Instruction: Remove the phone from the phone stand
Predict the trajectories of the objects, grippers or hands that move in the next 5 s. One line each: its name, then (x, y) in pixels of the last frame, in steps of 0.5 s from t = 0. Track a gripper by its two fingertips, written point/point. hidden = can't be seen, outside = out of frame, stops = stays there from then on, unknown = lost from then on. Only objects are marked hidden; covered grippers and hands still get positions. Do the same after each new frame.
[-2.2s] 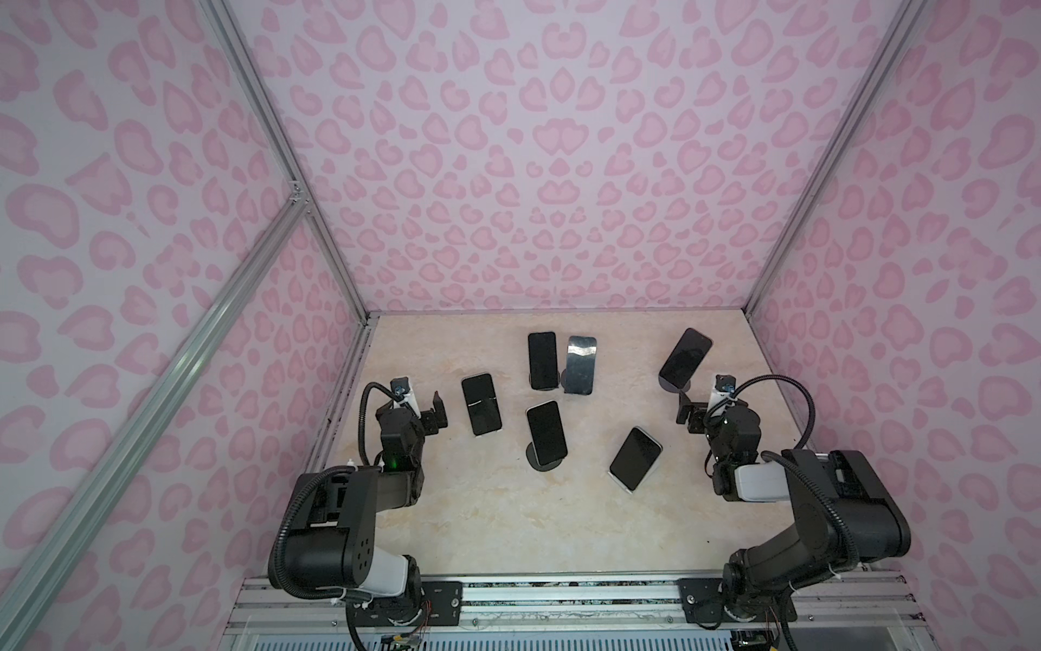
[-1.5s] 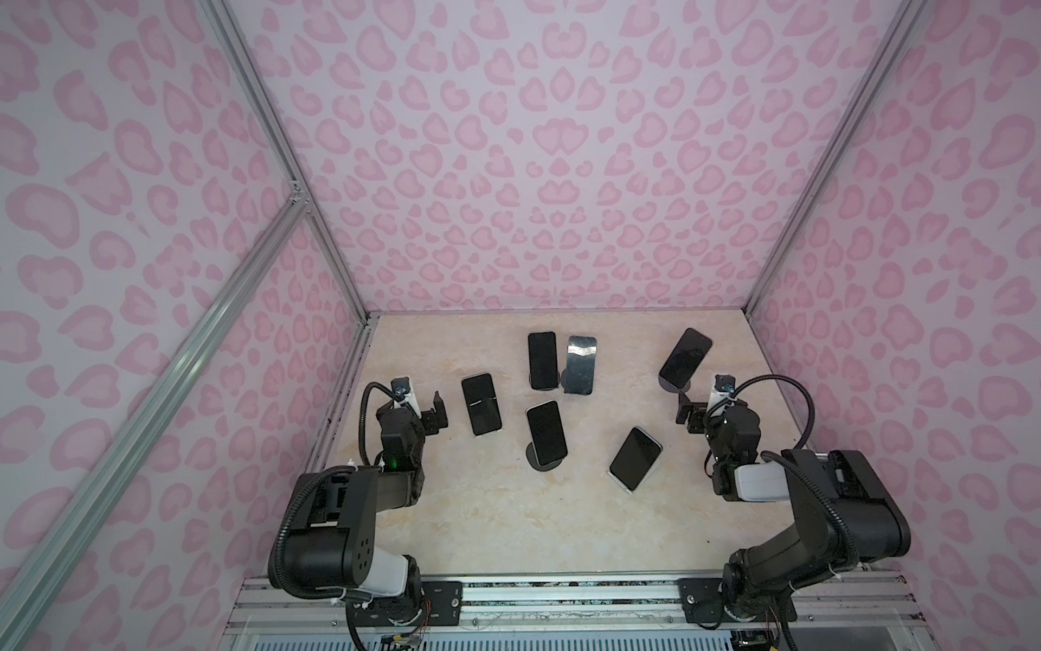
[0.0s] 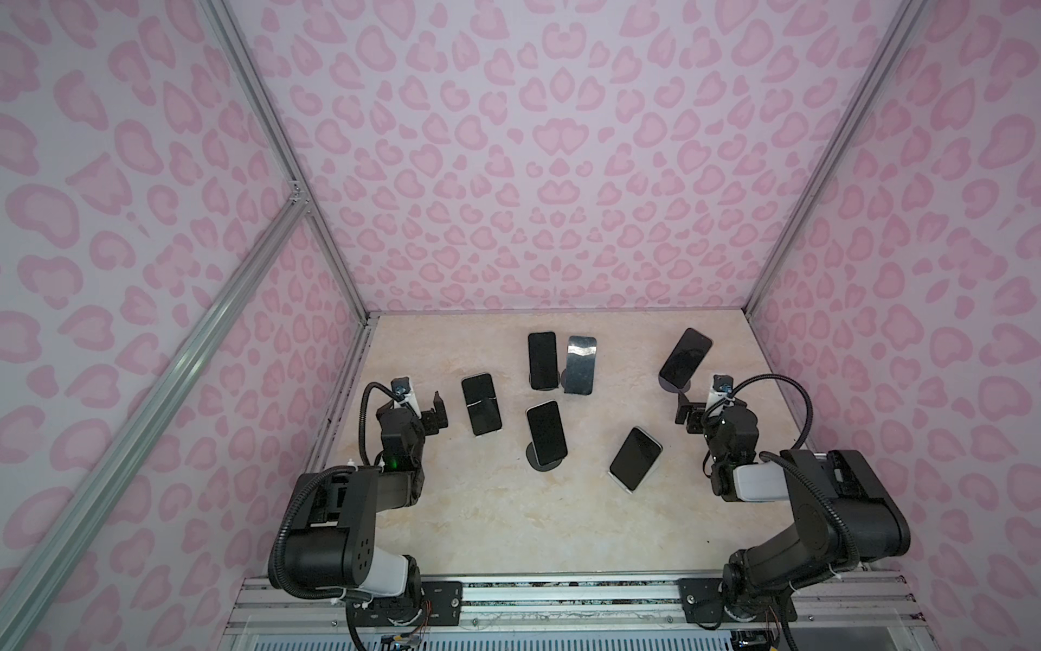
robot's left gripper: (398, 399)/(438, 394) (386, 371)/(431, 364) (387, 364)/(420, 345) (422, 379)/(449, 358) (455, 384)/(479, 365) (460, 390)/(484, 371) stops
robot's right gripper: (681, 393)/(722, 394) (697, 352)/(743, 357) (731, 343)/(760, 365) (693, 368)/(730, 381) (692, 383)/(727, 403) (675, 379)/(707, 401) (671, 385)/(704, 407) stops

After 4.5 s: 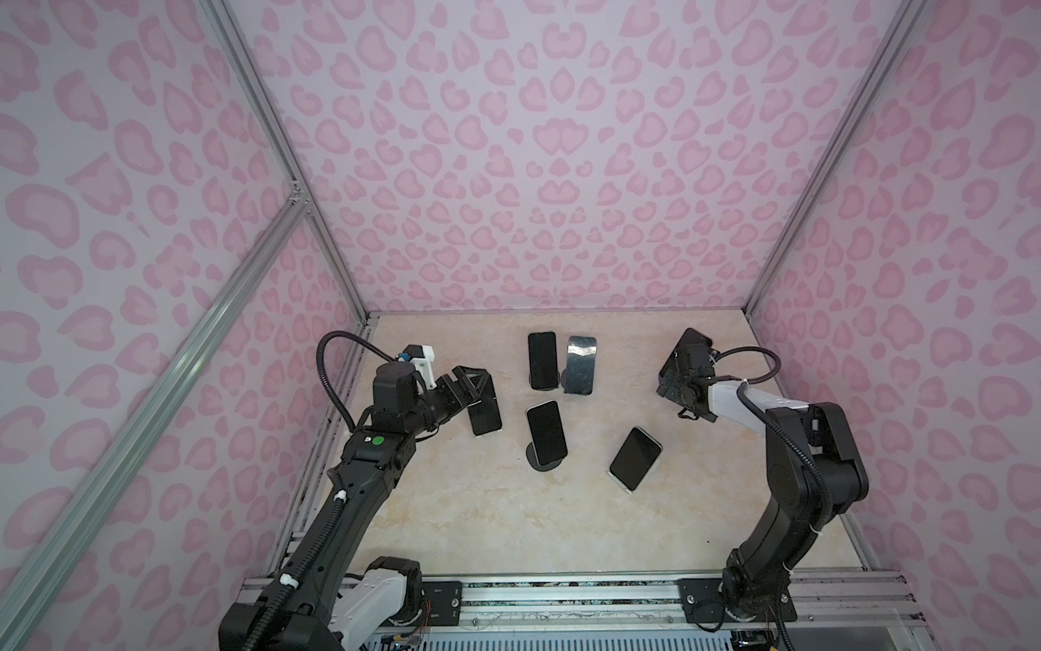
robot's left gripper: (464, 391)/(487, 373) (464, 391)/(487, 373) (464, 389)/(487, 372) (464, 389)/(487, 371) (464, 374)/(486, 357) (506, 361)/(529, 348) (511, 371)/(534, 360) stops
robot's right gripper: (669, 387)/(705, 405) (674, 388)/(710, 406) (681, 388)/(717, 407) (687, 391)/(723, 411) (689, 367)/(729, 383) (677, 328)/(717, 336) (672, 333)/(711, 339) (670, 337)/(708, 342) stops

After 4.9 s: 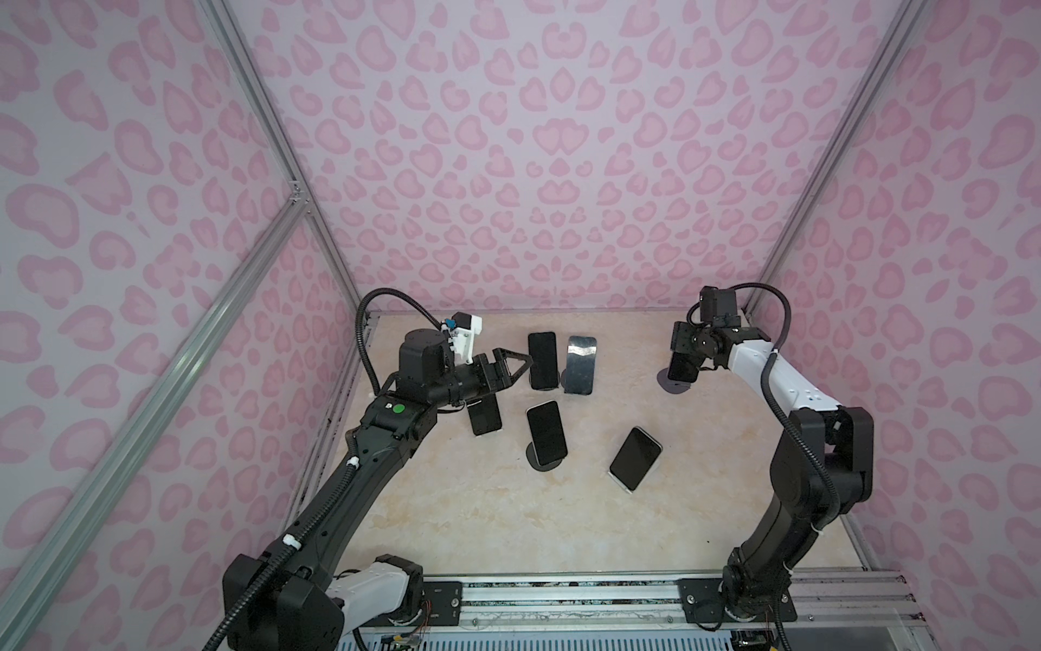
black smartphone: (686, 353) (687, 370) (690, 407) (688, 438) (684, 455) stops
robot's right gripper: (675, 336)/(704, 340) (674, 346)/(704, 350) (682, 384)/(713, 388) (670, 423)/(700, 426) (667, 437)/(696, 440) (661, 443)/(690, 445) (658, 445)/(690, 446) (656, 438)/(690, 440) (686, 427)/(704, 432) (679, 459)/(680, 460) (662, 469)/(663, 469)

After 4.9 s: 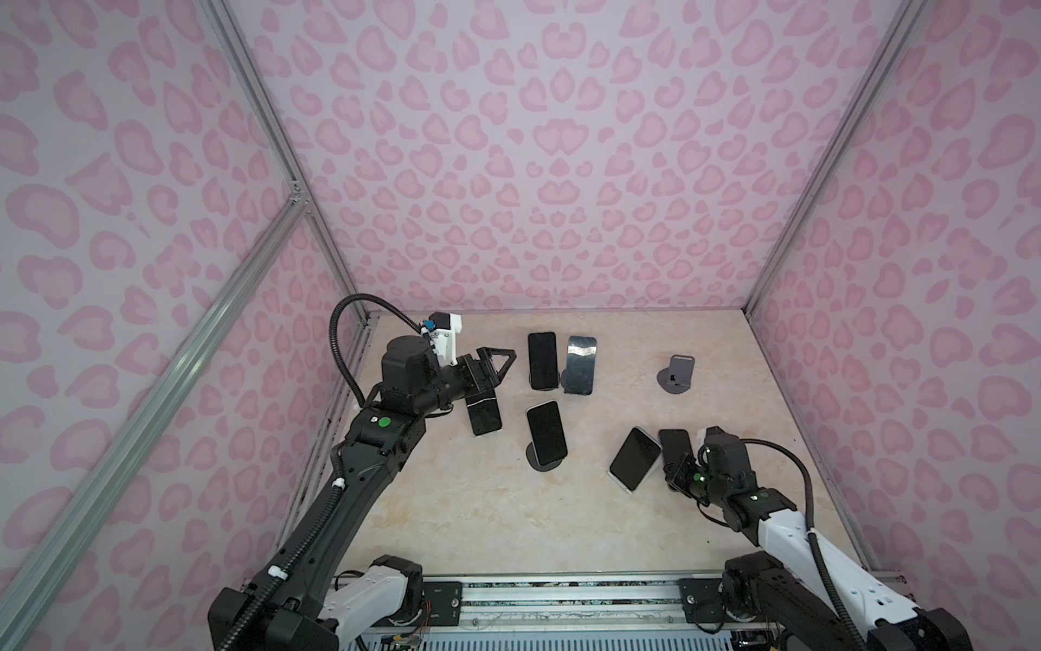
robot's right gripper: (664, 467)/(665, 469) (659, 467)/(660, 468) (654, 470)/(656, 471) (650, 463)/(651, 464) (642, 454)/(643, 455) (650, 459)/(651, 460) (660, 428)/(685, 442) (621, 410)/(665, 422) (613, 419)/(655, 428) (615, 427)/(650, 435) (617, 428)/(649, 434)

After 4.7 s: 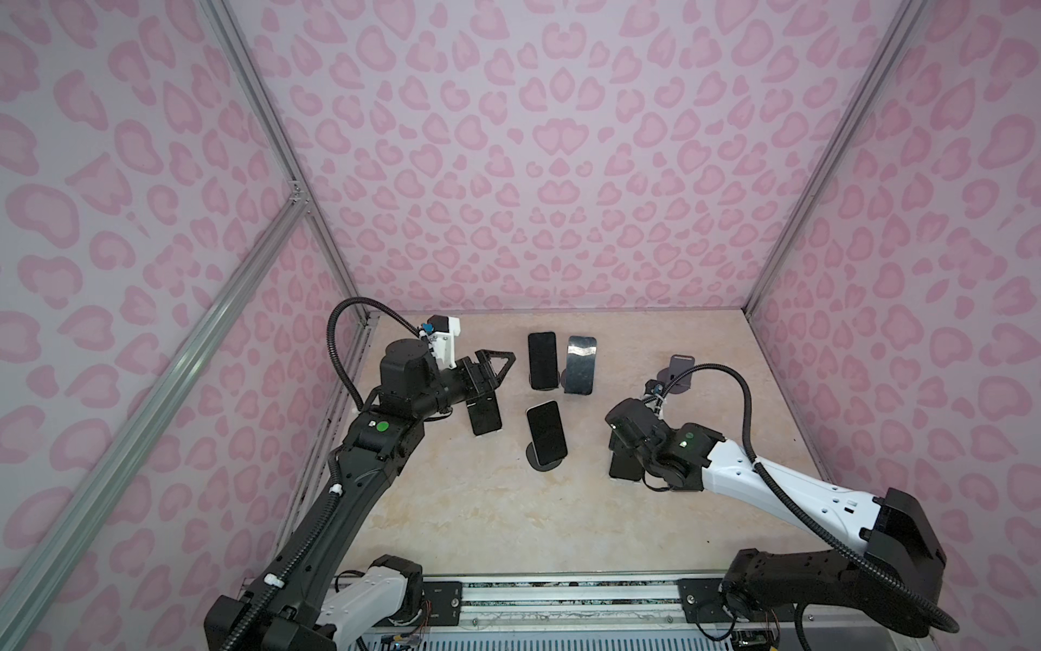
black smartphone with light rim: (629, 452) (635, 444) (640, 435) (653, 430) (667, 427) (665, 419) (658, 411) (651, 402) stops
robot's right gripper: (617, 428)/(649, 435) (618, 425)/(650, 430) (624, 417)/(658, 419) (640, 412)/(675, 412) (659, 407)/(694, 408) (652, 401)/(685, 402) (643, 386)/(673, 388) (637, 382)/(665, 383) (635, 375)/(662, 376) (631, 372)/(657, 373) (623, 373)/(648, 374)

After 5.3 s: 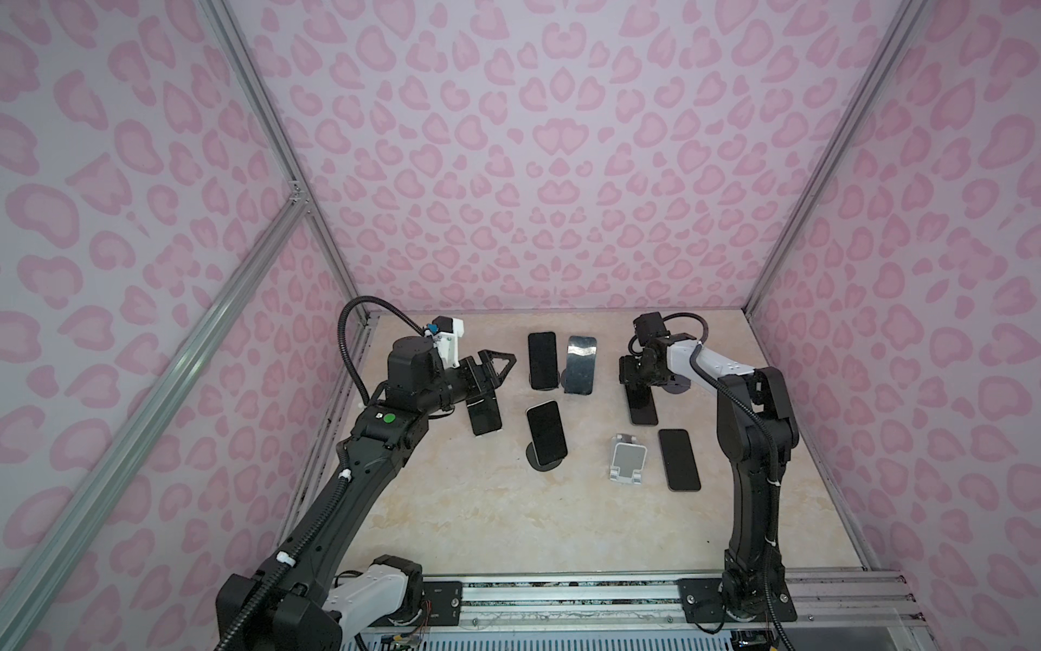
white phone stand: (628, 459) (628, 459) (628, 459) (627, 459) (627, 459) (626, 459) (691, 408) (728, 373) (720, 365) (709, 368) (710, 366)
robot's right gripper: (620, 378)/(645, 379) (620, 380)/(645, 381) (614, 374)/(642, 374) (623, 351)/(660, 354) (607, 431)/(650, 436) (614, 447)/(647, 453) (628, 418)/(657, 421) (736, 350)/(760, 365) (719, 349)/(740, 361) (704, 353)/(726, 363) (714, 316)/(752, 331)

